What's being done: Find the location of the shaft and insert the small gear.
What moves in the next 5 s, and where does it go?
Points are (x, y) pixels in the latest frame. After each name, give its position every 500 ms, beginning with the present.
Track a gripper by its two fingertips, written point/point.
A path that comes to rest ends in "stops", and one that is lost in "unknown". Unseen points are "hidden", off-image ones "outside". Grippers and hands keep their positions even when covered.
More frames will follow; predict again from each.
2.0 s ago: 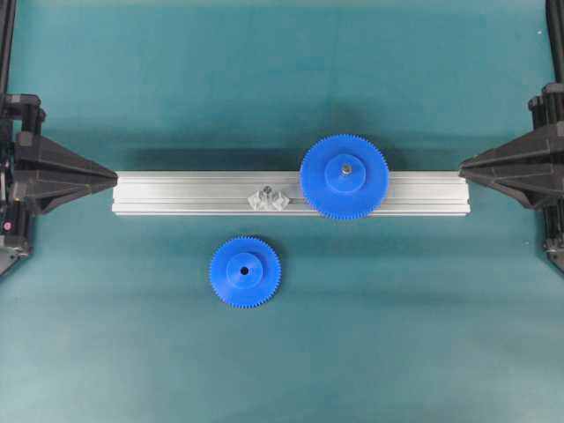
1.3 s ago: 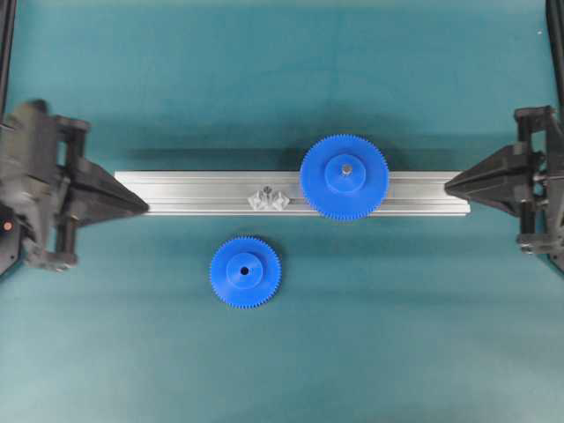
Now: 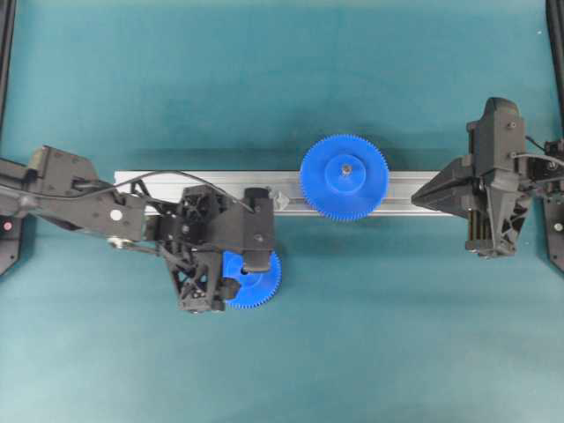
small blue gear: (245, 271) (245, 271) (245, 271) (245, 271) (247, 271) (250, 264) (261, 197) (266, 196) (268, 192) stops
robot's left gripper: (254, 240)/(250, 297) (260, 245)/(256, 301) (260, 245)/(256, 301) (259, 246)/(258, 301) (260, 256)/(259, 296) (264, 240)/(263, 283) (274, 167)/(273, 213) (281, 170)/(280, 213) (284, 161)/(285, 203) (285, 157)/(286, 199) (286, 157)/(287, 199)

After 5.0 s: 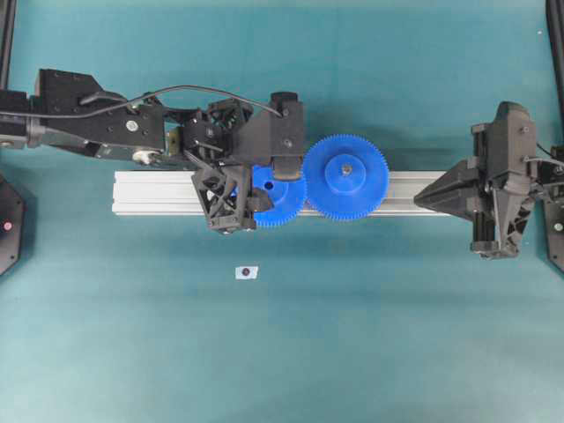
robot's left gripper: (285, 157)/(286, 200) (287, 149)/(288, 204) (298, 136)/(300, 192) (288, 174)/(288, 178) (290, 195)/(290, 199) (289, 196)/(289, 200) (286, 185)/(286, 189) (284, 171)/(284, 175) (281, 179)/(281, 184) (236, 194)/(236, 199) (210, 194)/(210, 199)

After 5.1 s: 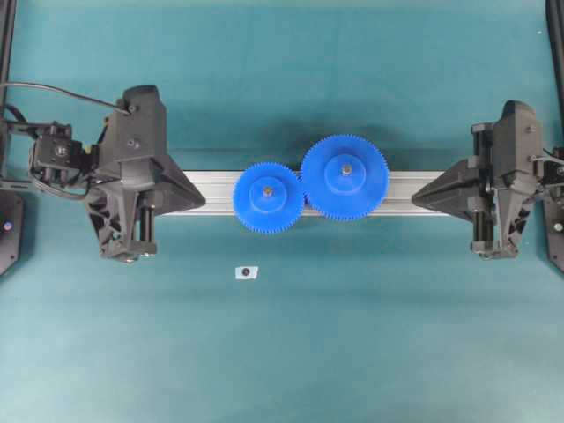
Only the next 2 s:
robot's left gripper: (209, 195)/(208, 200) (207, 198)/(207, 203) (201, 196)/(201, 201) (198, 199)/(197, 204) (193, 199)/(192, 204)

